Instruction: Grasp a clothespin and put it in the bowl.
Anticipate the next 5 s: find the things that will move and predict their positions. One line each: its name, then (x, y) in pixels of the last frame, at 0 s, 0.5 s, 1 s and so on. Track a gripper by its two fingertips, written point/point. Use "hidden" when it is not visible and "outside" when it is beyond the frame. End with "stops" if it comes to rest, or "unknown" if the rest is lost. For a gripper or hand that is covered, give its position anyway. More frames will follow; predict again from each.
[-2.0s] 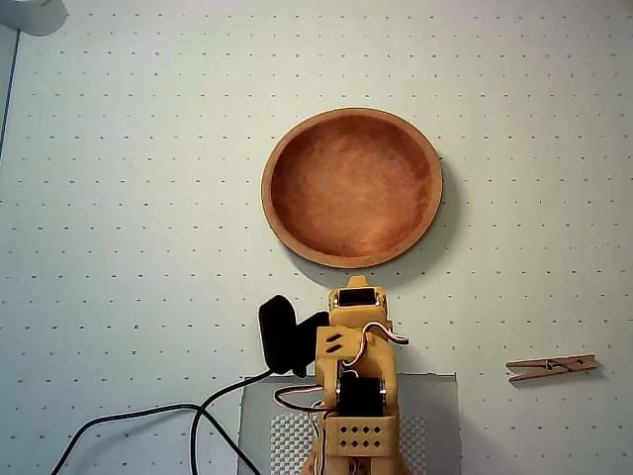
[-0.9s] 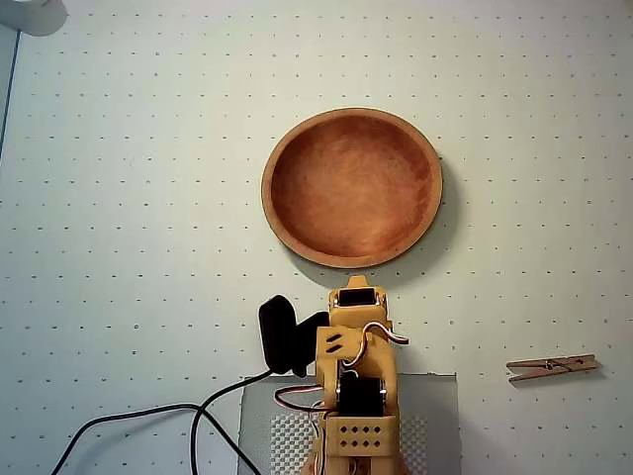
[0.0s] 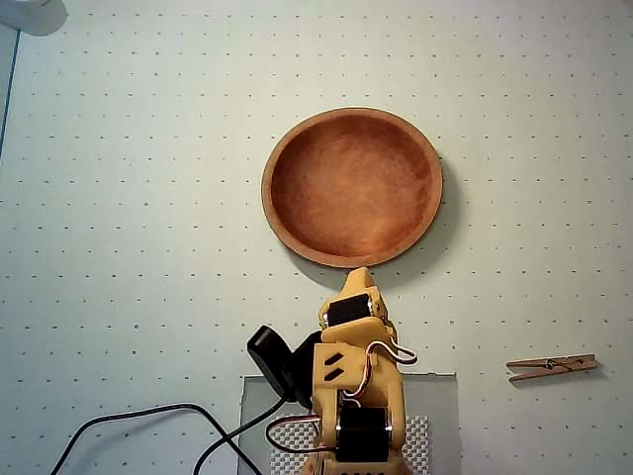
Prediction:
gripper: (362, 269)/(362, 269) (368, 218)/(368, 218) (424, 217)/(424, 217) (450, 240)/(450, 240) (486, 265)/(486, 265) (516, 317)/(516, 317) (516, 363)/(516, 363) (513, 383)/(513, 383) (522, 339)/(521, 339) (533, 333)/(519, 278) (553, 340)/(542, 286)

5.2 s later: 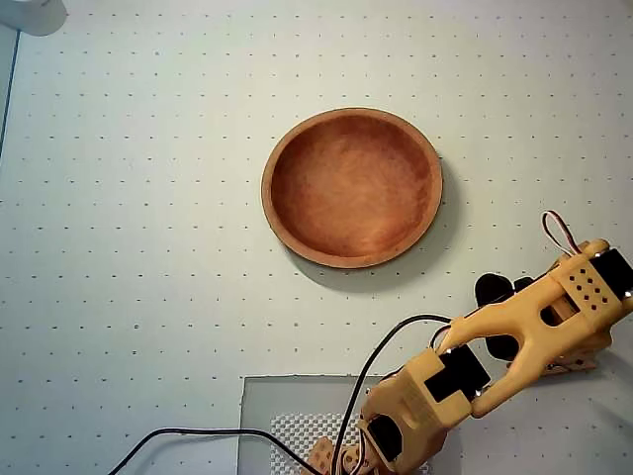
wooden clothespin: (552, 367) hidden hidden hidden hidden hidden hidden hidden hidden (570, 232) (486, 204)
gripper: (552, 343)/(542, 290) (583, 370)/(579, 317) (584, 381)/(572, 328) (559, 385)/(544, 333) (551, 389)/(536, 338) (544, 384)/(528, 334) (541, 375)/(523, 326) (539, 367)/(533, 354) (541, 361)/(536, 349) (568, 273)/(560, 261) (488, 220)/(476, 209)

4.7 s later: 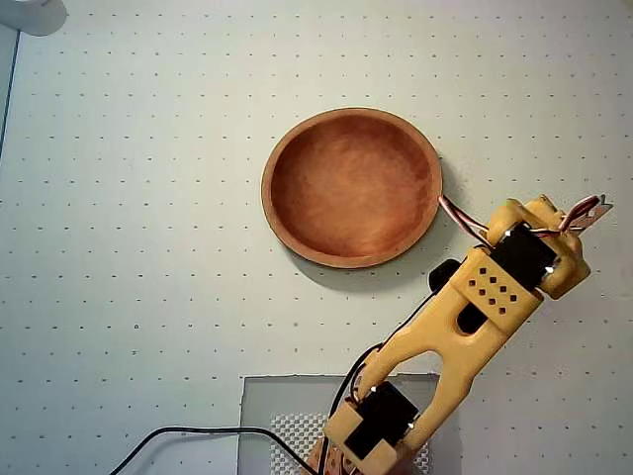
wooden clothespin: (570, 232) (430, 185) (346, 178) (347, 169) hidden hidden hidden hidden hidden hidden hidden
gripper: (560, 249)/(550, 236) (432, 201)/(418, 194) (353, 192)/(337, 189) (354, 163)/(338, 160) (356, 227)/(341, 226) (356, 253)/(342, 251) (355, 257)/(342, 256) (353, 206)/(340, 204) (354, 194)/(341, 193) (357, 190)/(345, 189) (362, 199)/(350, 198)

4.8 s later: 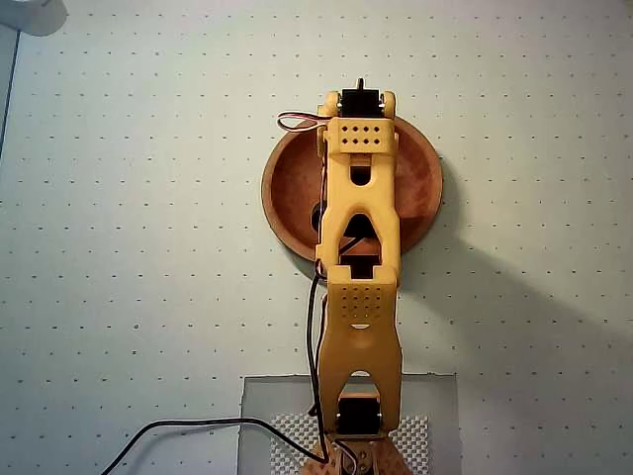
gripper: (364, 193)/(351, 192) (362, 202)/(348, 200) (362, 197)/(334, 193) (365, 164)/(334, 160) (369, 220)/(344, 217) (370, 263)/(370, 263) (351, 264)/(351, 264) (345, 255)/(345, 255) (352, 248)/(352, 248) (357, 266)/(357, 266) (356, 274)/(356, 274)

